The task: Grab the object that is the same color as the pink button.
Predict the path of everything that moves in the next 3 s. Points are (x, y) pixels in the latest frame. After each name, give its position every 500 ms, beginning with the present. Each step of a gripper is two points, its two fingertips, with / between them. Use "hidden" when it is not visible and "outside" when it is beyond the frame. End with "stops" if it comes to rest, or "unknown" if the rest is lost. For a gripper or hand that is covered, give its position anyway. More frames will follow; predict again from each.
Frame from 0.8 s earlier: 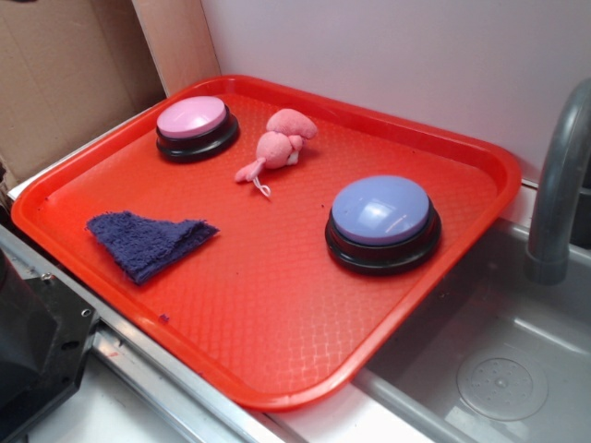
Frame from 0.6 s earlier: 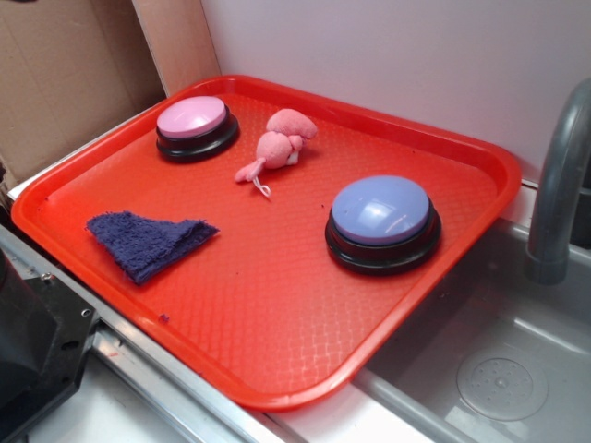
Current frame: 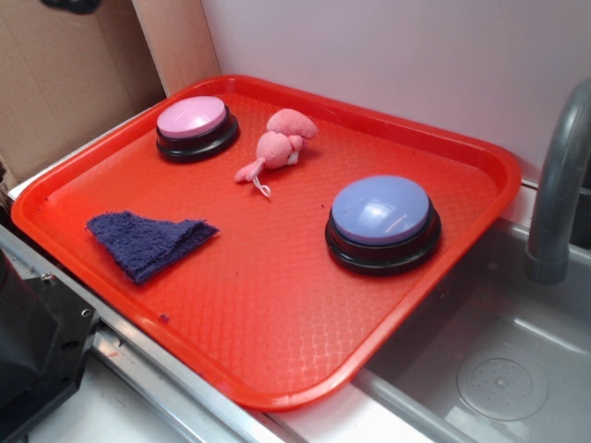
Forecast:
pink plush toy: (279, 146) (279, 146) (279, 146) (279, 146) (279, 147) (277, 146) (246, 108)
robot's right gripper: outside/(88, 10) (148, 19)/(201, 29) (218, 71)/(274, 81) (245, 119)/(299, 134) (251, 147)/(301, 163) (261, 156)/(294, 166) (237, 123)/(267, 131)

